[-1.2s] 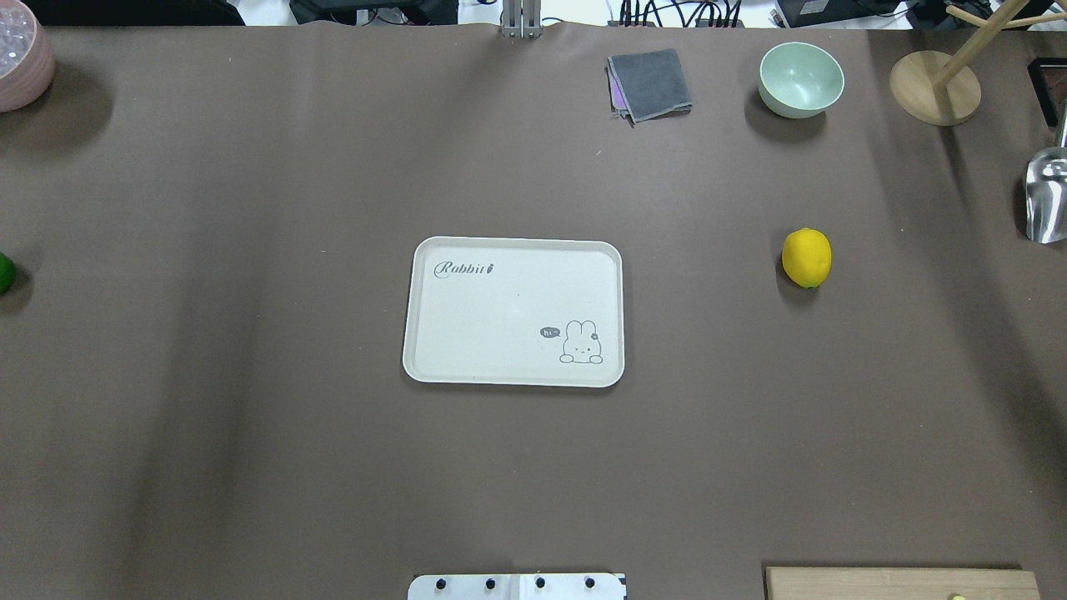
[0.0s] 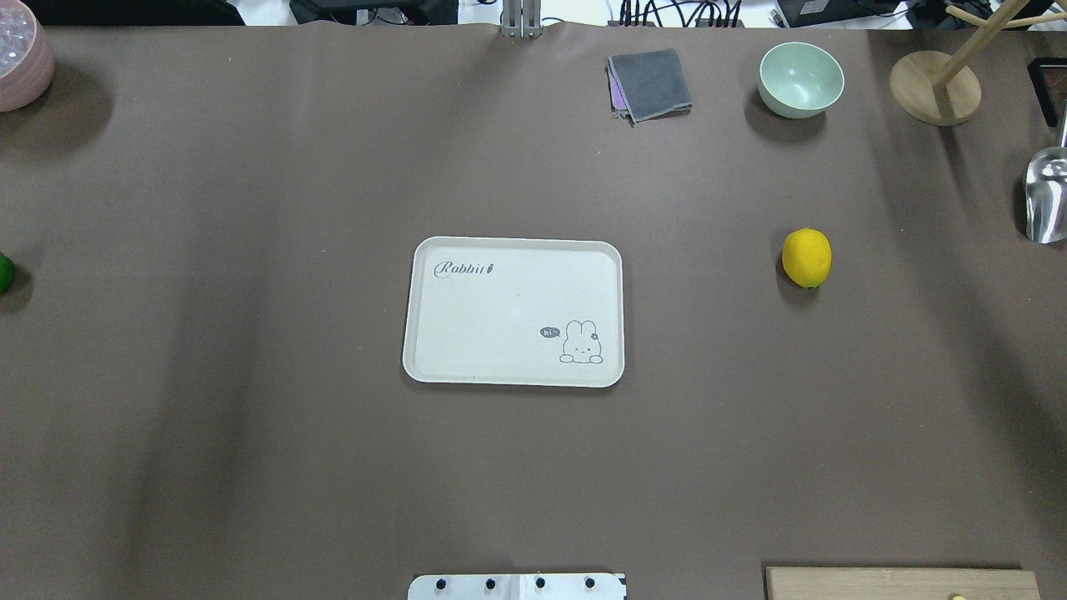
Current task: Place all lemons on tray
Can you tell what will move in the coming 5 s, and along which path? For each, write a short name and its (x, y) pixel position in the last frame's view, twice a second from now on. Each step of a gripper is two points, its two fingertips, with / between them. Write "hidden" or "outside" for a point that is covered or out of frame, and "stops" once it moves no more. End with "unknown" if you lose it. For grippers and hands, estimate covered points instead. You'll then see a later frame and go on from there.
yellow lemon: (807, 257) (807, 257) (807, 257) (807, 257) (807, 257) (807, 257) (807, 257) (808, 257) (806, 254) (766, 249) (688, 248)
green lemon: (2, 272) (2, 272) (2, 272) (2, 272) (2, 272) (2, 272) (2, 272) (2, 272) (9, 260) (75, 250) (200, 251)
robot's left gripper: outside outside outside outside outside outside outside outside outside/(14, 272) (31, 230)/(64, 233) (173, 228)/(202, 232)
robot's right gripper: outside (1022, 181)/outside (920, 194)/(988, 194) (846, 221)/(909, 221) (810, 229)/(868, 227) (794, 241)/(851, 237) (786, 254)/(841, 250) (786, 260)/(837, 255) (788, 262)/(829, 259) (753, 236)/(791, 235) (670, 221)/(710, 225)

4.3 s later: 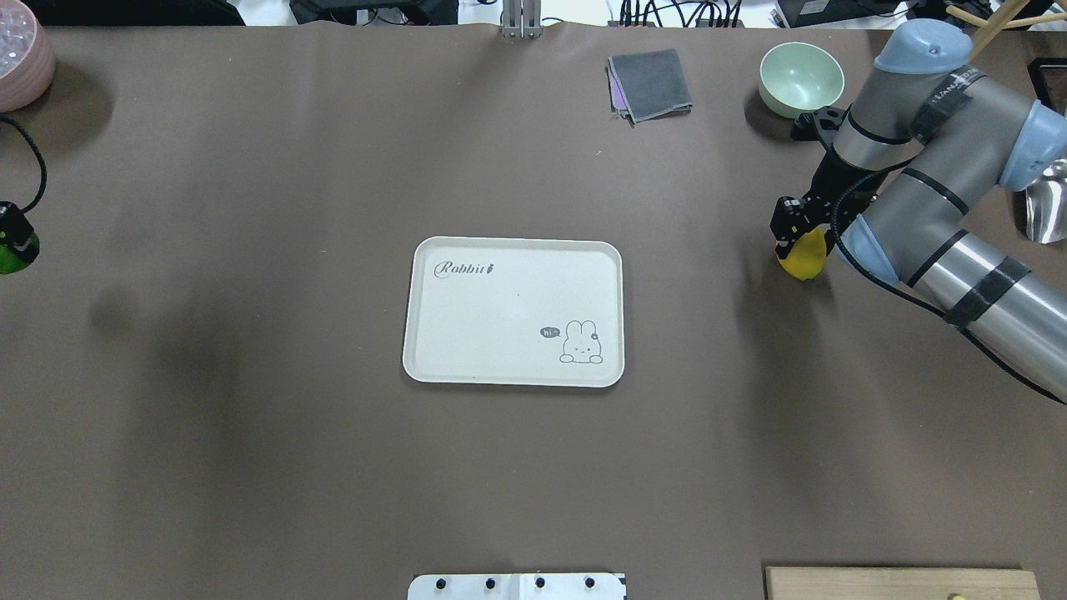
yellow lemon: (804, 250) (726, 248) (647, 247) (620, 265) (606, 288) (599, 298) stops
green lemon: (15, 250) (140, 251) (265, 251) (352, 264) (429, 280) (464, 290) (471, 295) (482, 300) stops
robot's left gripper: outside/(29, 255) (98, 220)/(129, 224) (257, 245)/(285, 248) (361, 272)/(390, 273) (428, 280)/(458, 281) (454, 293)/(485, 294) (405, 271)/(460, 273) (271, 205)/(327, 209) (81, 157)/(144, 168) outside outside
robot's right gripper: (780, 253)/(817, 251) (712, 220)/(751, 222) (622, 239)/(662, 242) (586, 272)/(626, 273) (581, 293)/(621, 293) (577, 298)/(619, 296) (572, 287)/(629, 285) (618, 227)/(675, 228) (751, 190)/(802, 195) (890, 202)/(939, 202) (1023, 183)/outside

